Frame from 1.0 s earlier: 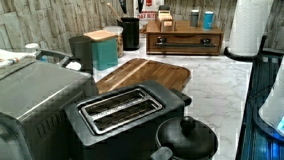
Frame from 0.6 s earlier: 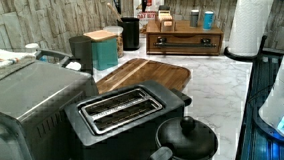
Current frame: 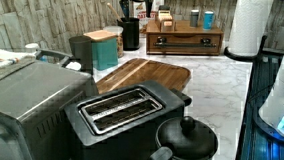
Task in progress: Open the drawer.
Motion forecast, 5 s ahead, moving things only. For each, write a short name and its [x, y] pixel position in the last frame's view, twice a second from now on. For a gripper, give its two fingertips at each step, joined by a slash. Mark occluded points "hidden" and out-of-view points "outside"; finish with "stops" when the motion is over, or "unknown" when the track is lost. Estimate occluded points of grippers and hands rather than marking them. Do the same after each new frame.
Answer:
black robot gripper: [128, 21]/[148, 18] [144, 35]/[154, 29] [158, 43]/[164, 35] [171, 39]/[175, 31] [178, 37]/[181, 29] [178, 43]/[182, 34] [181, 52]/[183, 42] [181, 56]/[184, 46] [182, 57]/[184, 46] [181, 59]/[183, 48] [180, 65]/[183, 53]

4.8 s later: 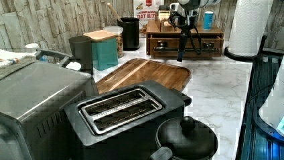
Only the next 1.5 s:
wooden drawer with black handle: [185, 43] [186, 48] [187, 49] [188, 51]
black robot gripper: [179, 62]/[182, 50] [182, 69]/[184, 57] [182, 71]/[184, 59] [182, 73]/[185, 61]

